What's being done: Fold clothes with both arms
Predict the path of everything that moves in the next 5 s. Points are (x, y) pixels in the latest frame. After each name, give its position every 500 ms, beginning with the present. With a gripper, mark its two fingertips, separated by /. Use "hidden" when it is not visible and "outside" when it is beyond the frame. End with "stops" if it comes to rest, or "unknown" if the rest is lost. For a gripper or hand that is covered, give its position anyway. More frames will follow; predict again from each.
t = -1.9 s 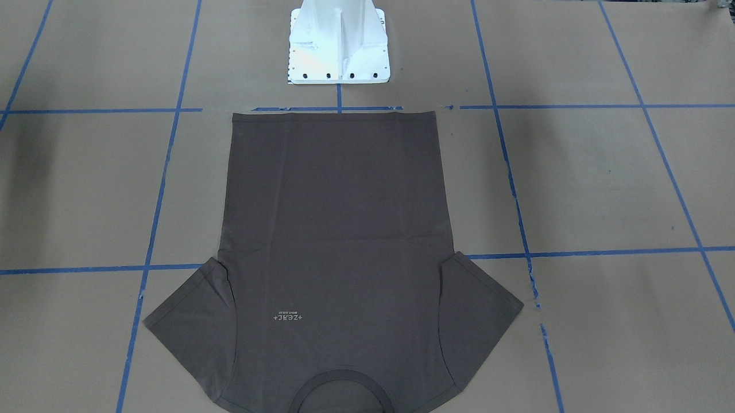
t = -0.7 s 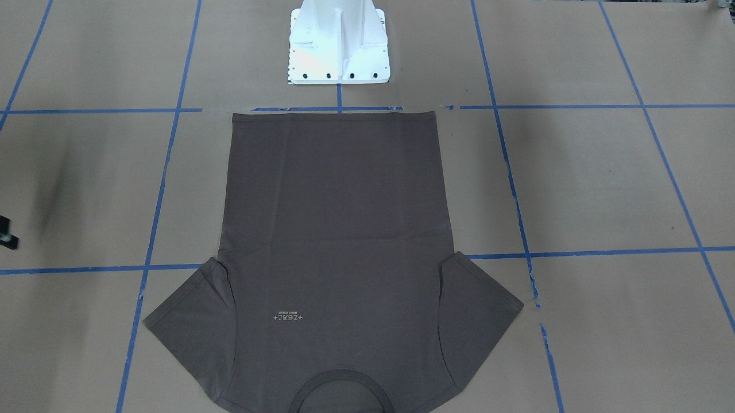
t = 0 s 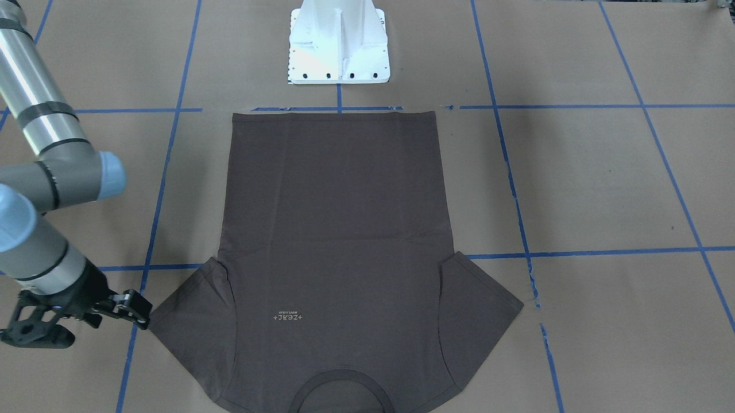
robot's left gripper: outside outside outside outside outside outside/(734, 131) outside/(729, 131) (708, 179)/(670, 163) (608, 239)/(569, 239) (545, 279)/(507, 286) (536, 301)/(502, 308)
robot's right gripper: (146, 325)/(102, 324) (172, 333)/(138, 325) (169, 331)/(140, 323) (166, 330)/(143, 324) (161, 327)/(160, 327) (218, 327)/(217, 327) (279, 332)/(277, 331) (302, 315)/(271, 308) (247, 278)/(209, 272) (210, 258)/(174, 253) (207, 257)/(171, 252)

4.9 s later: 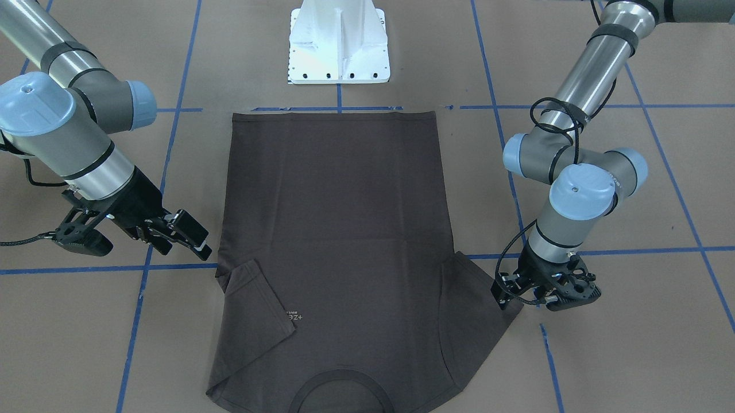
robot's left gripper: (536, 299)/(502, 306) (532, 303)/(504, 309) (520, 307)/(512, 309) (488, 315)/(487, 316) (424, 305)/(423, 306) (400, 273)/(384, 276) (390, 199)/(362, 196) (392, 190)/(365, 186) (394, 191)/(367, 189) (396, 190)/(368, 188) (399, 173)/(372, 172)
robot's right gripper: (207, 257)/(171, 252) (207, 257)/(171, 252) (206, 256)/(171, 251) (205, 256)/(169, 251) (207, 256)/(172, 250) (232, 232)/(198, 228) (256, 146)/(228, 142) (255, 123)/(231, 118) (250, 122)/(231, 118) (245, 120)/(241, 119) (246, 116)/(246, 116)

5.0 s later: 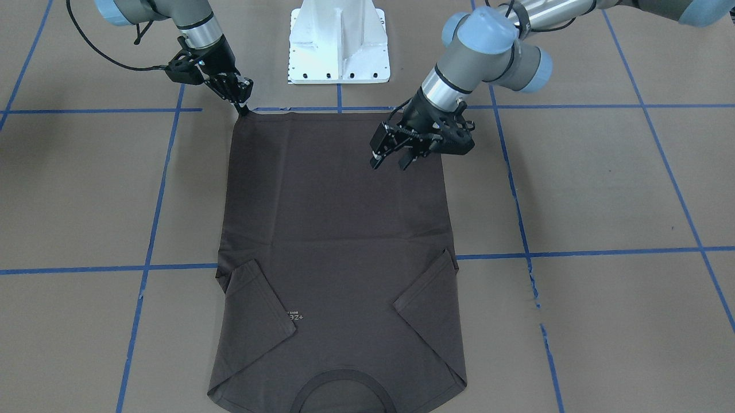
robot's left gripper: (400, 170)/(373, 169) (430, 136)/(410, 137) (437, 125)/(419, 128) (436, 118)/(419, 121) (435, 114)/(420, 117) (423, 109)/(421, 109) (418, 97)/(418, 97) (428, 99)/(418, 102) (437, 112)/(424, 116) stops

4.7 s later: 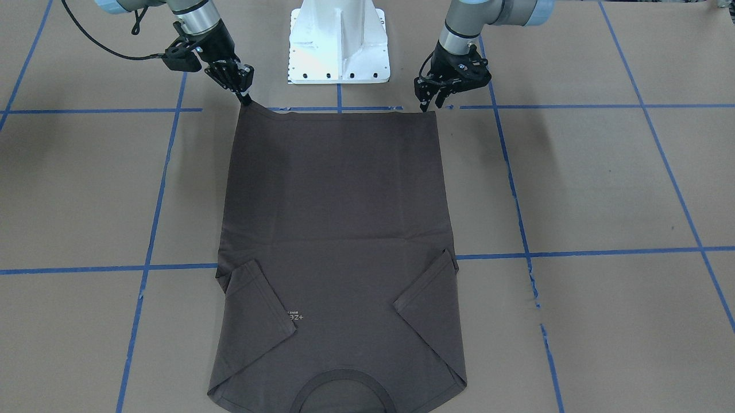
dark brown T-shirt: (338, 266) (338, 266) (338, 266) (338, 264) (338, 246) (339, 254) (340, 275) (342, 296) (342, 300) stops
robot's left gripper: (436, 109)/(421, 112) (438, 113)/(424, 117) (430, 116)/(427, 116) (425, 109)/(425, 109) (420, 73)/(420, 73) (425, 102)/(424, 102) (455, 207)/(454, 207) (481, 290)/(481, 290) (475, 326)/(473, 327) (494, 341)/(483, 344) (500, 315)/(482, 318)
robot's right gripper: (249, 105)/(249, 105) (249, 106)/(248, 106) (249, 106)/(248, 106) (249, 104)/(248, 104) (239, 83)/(239, 83) (233, 110)/(232, 110) (229, 190)/(228, 190) (208, 280)/(207, 280) (217, 320)/(216, 319) (225, 339)/(219, 336) (247, 286)/(216, 271)

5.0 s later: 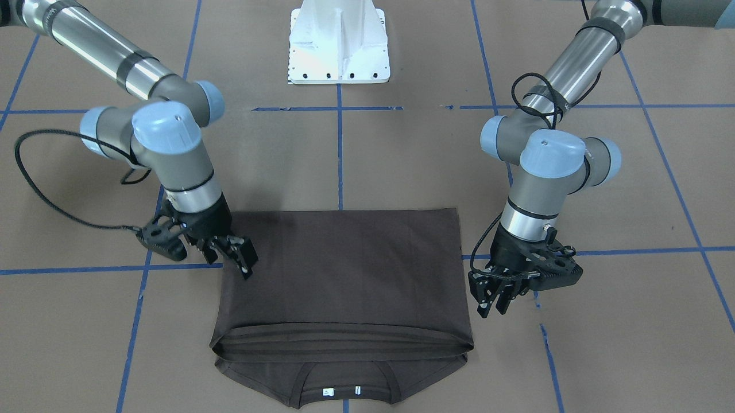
dark brown T-shirt: (342, 303) (342, 303) (342, 303) (342, 303) (342, 302) (325, 260) (299, 198) (284, 161) (284, 161) (284, 161) (289, 168)
robot's left gripper: (499, 313)/(482, 317) (496, 305)/(479, 308) (494, 304)/(477, 306) (493, 303)/(476, 305) (492, 301)/(474, 303) (486, 293)/(468, 295) (472, 233)/(452, 233) (446, 202)/(427, 204) (413, 176)/(395, 179) (408, 169)/(391, 173) (407, 169)/(393, 172)
robot's right gripper: (247, 280)/(215, 266) (239, 243)/(213, 229) (238, 238)/(217, 225) (241, 232)/(226, 223) (237, 225)/(236, 225) (220, 167)/(220, 167) (252, 57)/(251, 57) (262, 44)/(247, 39) (263, 67)/(236, 58) (263, 73)/(236, 64) (263, 75)/(236, 66)

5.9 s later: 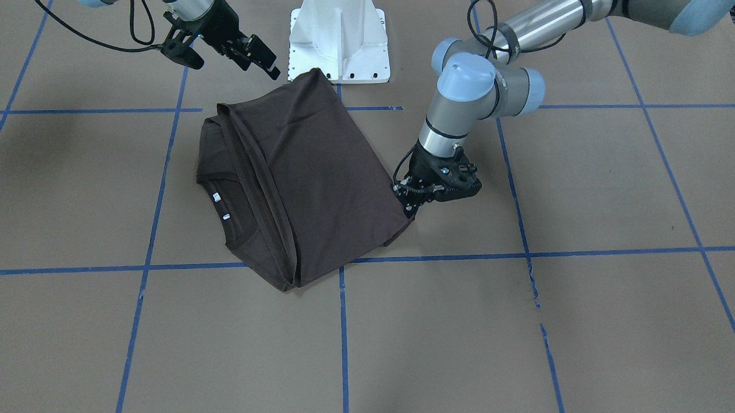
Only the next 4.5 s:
dark brown T-shirt: (299, 179) (324, 228) stops
robot's left gripper: (408, 218)/(408, 218) (407, 311)/(406, 311) (420, 274)/(400, 277) (435, 242)/(415, 243) stops
robot's right gripper: (278, 78)/(250, 69) (284, 93)/(257, 85) (300, 131)/(271, 123) (305, 145)/(271, 138) (298, 142)/(262, 138) (270, 140)/(233, 136) (278, 137)/(243, 130) (287, 141)/(269, 132) (291, 142)/(276, 134) (285, 136)/(284, 135)

